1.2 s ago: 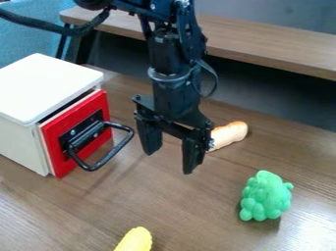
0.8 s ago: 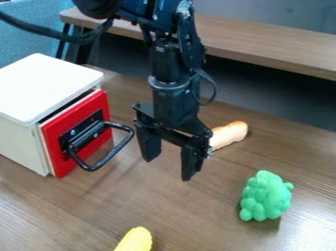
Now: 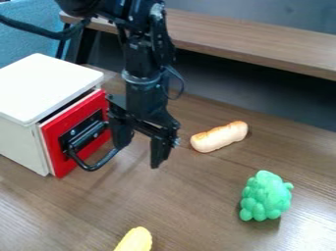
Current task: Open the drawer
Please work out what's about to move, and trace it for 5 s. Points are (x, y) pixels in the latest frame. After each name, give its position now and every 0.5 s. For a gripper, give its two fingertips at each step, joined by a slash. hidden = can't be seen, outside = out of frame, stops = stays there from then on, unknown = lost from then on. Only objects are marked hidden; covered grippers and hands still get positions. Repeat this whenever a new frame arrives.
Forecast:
wooden drawer with red front and black handle: (49, 121) (49, 121) (49, 121) (49, 121) (58, 124) (77, 132) (88, 137) (99, 142) (102, 144) stops
black robot gripper: (122, 147)/(156, 166) (108, 143)/(140, 161) (99, 148)/(130, 165) (103, 161)/(130, 178) (118, 172)/(141, 191) (139, 179)/(158, 203) (152, 184)/(171, 209) (164, 189)/(185, 217) (167, 183)/(191, 211) (166, 171)/(199, 195) (169, 160)/(211, 177)

